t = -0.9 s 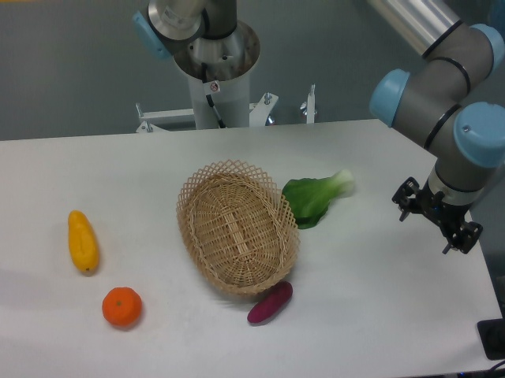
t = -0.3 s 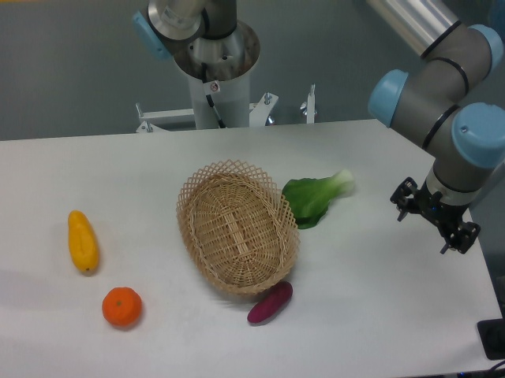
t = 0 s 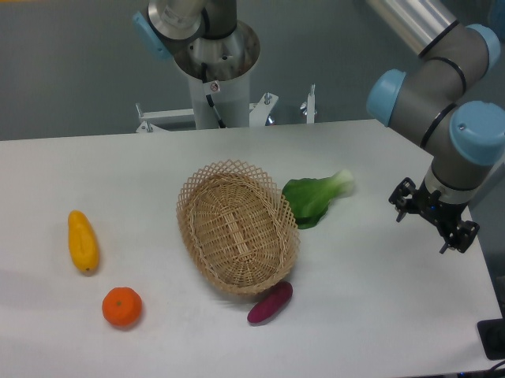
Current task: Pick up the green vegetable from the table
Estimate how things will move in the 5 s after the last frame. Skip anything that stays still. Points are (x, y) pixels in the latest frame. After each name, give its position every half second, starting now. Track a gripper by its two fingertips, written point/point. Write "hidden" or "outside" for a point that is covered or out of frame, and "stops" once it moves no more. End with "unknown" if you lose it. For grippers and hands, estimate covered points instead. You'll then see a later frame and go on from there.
green bok choy: (316, 198) (316, 198) (316, 198) (316, 198) (316, 198) (316, 198) (316, 198) (316, 198) (315, 198) (320, 196) (333, 194)
gripper: (442, 247)/(402, 219) (442, 248)/(401, 220) (418, 231)/(379, 204) (363, 207)/(337, 176) (347, 195)/(326, 163) (341, 193)/(321, 162) (342, 196)/(321, 166) (340, 198)/(320, 168) (339, 198)/(319, 169) (336, 192)/(328, 181) (357, 185)/(349, 175)

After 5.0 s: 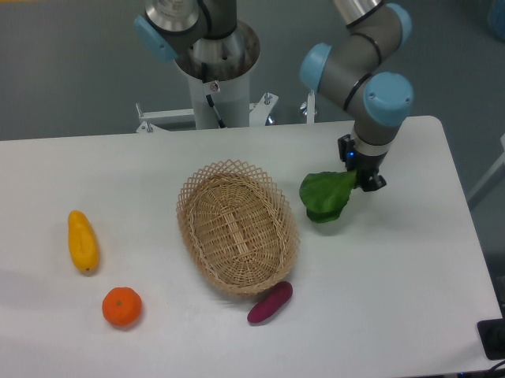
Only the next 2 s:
green bok choy: (333, 194) (355, 196) (384, 226) (398, 239) (398, 241)
gripper: (357, 185)/(349, 175) (383, 185)/(374, 174) (407, 215)/(395, 205) (423, 225)/(411, 215) (423, 226)/(410, 216)

